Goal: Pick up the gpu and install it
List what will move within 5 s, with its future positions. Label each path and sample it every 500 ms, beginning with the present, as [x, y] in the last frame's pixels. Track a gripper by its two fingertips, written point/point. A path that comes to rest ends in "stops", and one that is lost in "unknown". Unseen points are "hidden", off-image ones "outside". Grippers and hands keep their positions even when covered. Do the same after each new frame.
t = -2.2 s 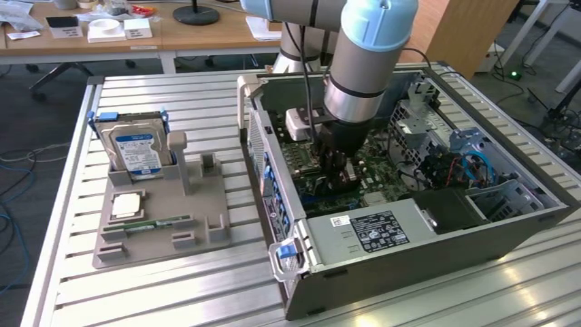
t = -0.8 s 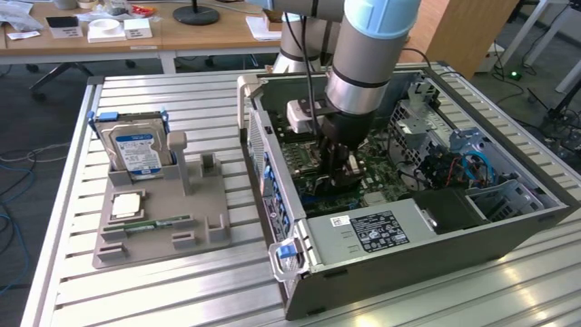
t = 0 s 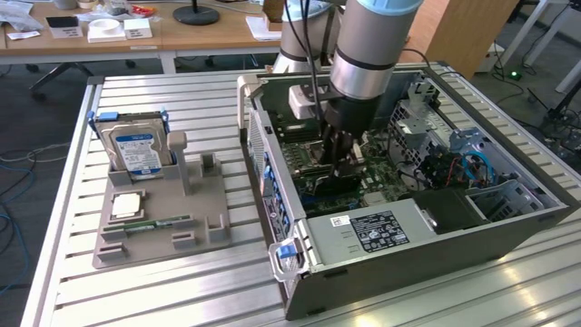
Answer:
gripper: [326, 165]/[334, 180] [328, 156]/[336, 172] [331, 147]/[339, 163] [333, 140]/[341, 156] [333, 140]/[341, 156] [333, 140]/[341, 156] [334, 142]/[340, 154] [336, 147]/[337, 149] stops

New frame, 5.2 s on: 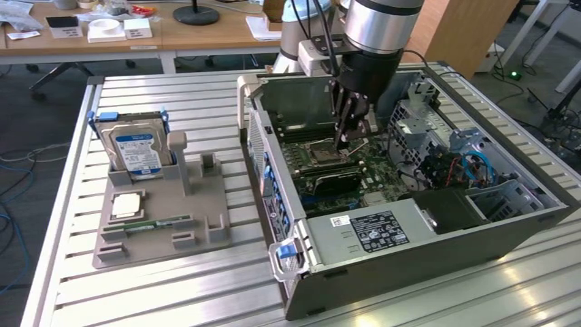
gripper: [339, 148]/[339, 148] [338, 151]/[338, 151] [337, 154]/[337, 154] [335, 156]/[335, 156] [332, 159]/[332, 159] [329, 162]/[329, 162] [328, 166]/[328, 166] [327, 169]/[327, 169] stops

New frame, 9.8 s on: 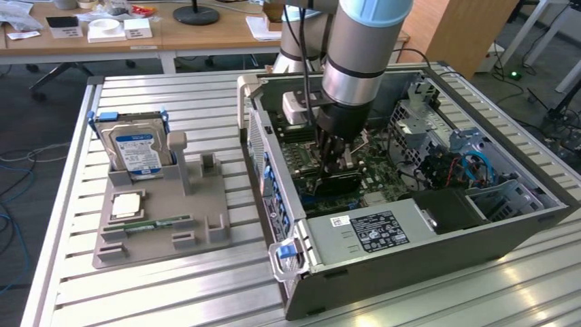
gripper: [323, 177]/[324, 177] [323, 177]/[323, 177] [323, 177]/[323, 177] [323, 175]/[324, 176] [325, 170]/[325, 171] [326, 166]/[326, 166] [327, 160]/[327, 160] [328, 152]/[329, 152] [330, 145]/[330, 146] stops

